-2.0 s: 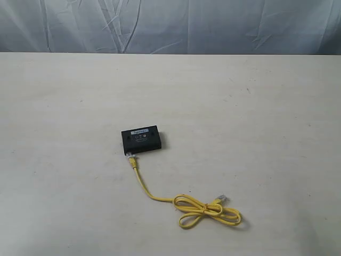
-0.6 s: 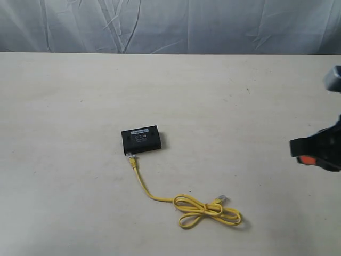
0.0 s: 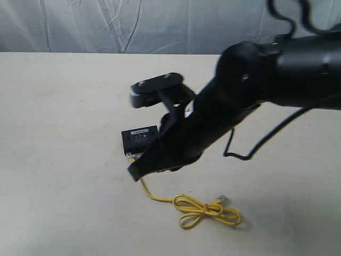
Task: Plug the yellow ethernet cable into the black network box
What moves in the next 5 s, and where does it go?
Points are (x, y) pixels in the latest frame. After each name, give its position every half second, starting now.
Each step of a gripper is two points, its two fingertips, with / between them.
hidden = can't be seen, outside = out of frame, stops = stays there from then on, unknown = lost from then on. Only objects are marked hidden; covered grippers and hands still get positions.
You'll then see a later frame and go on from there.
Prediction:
yellow ethernet cable: (194, 203) (194, 203) (194, 203) (204, 199) (214, 181) (227, 174) (239, 169) (230, 164) (236, 155) (248, 155) (233, 149)
robot's left gripper: outside outside outside outside outside outside outside outside outside outside (30, 117)/(30, 117)
robot's right gripper: (155, 169)/(155, 169) (133, 184)/(133, 184) (138, 184)/(143, 180) (133, 189)/(146, 181) (169, 153)/(171, 152) (176, 174)/(177, 173) (184, 162)/(185, 161) (173, 172)/(174, 171) (185, 158)/(185, 156) (197, 160)/(198, 159) (186, 152)/(186, 151)

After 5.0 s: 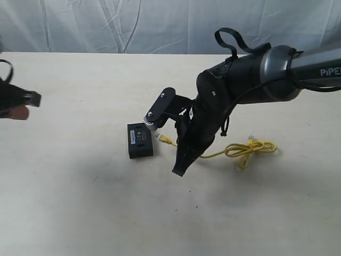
yellow ethernet cable: (233, 149) (238, 148) (226, 151) (226, 153) (225, 153) (224, 152) (225, 151) (227, 149) (228, 148) (227, 148) (225, 149)
robot's left gripper: (30, 117)/(30, 117) (103, 130)/(104, 130) (113, 133)/(113, 133) (128, 137)/(128, 137) (128, 138)/(129, 138) (129, 140)/(129, 140) (125, 142)/(125, 142) (130, 144)/(130, 144) stops
robot's right gripper: (186, 152)/(186, 151) (190, 157)/(191, 155) (180, 161)/(181, 160) (178, 169)/(178, 168) (171, 166)/(171, 165) (177, 164)/(178, 162) (183, 158)/(183, 156) (181, 158)/(182, 157) (184, 159)/(184, 158) (180, 158)/(181, 156) (181, 158)/(182, 157)

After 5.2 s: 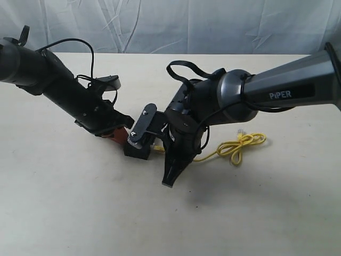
robot's left gripper: (130, 144)/(130, 144) (129, 143)/(129, 143) (129, 145)/(129, 145) (89, 114)/(89, 114) (13, 69)/(14, 69) outside stops
robot's right gripper: (179, 158)/(180, 157) (174, 157)/(175, 156) (168, 164)/(175, 147) (200, 122)/(201, 121) (287, 89)/(287, 89) (336, 125)/(336, 125) outside outside outside outside outside

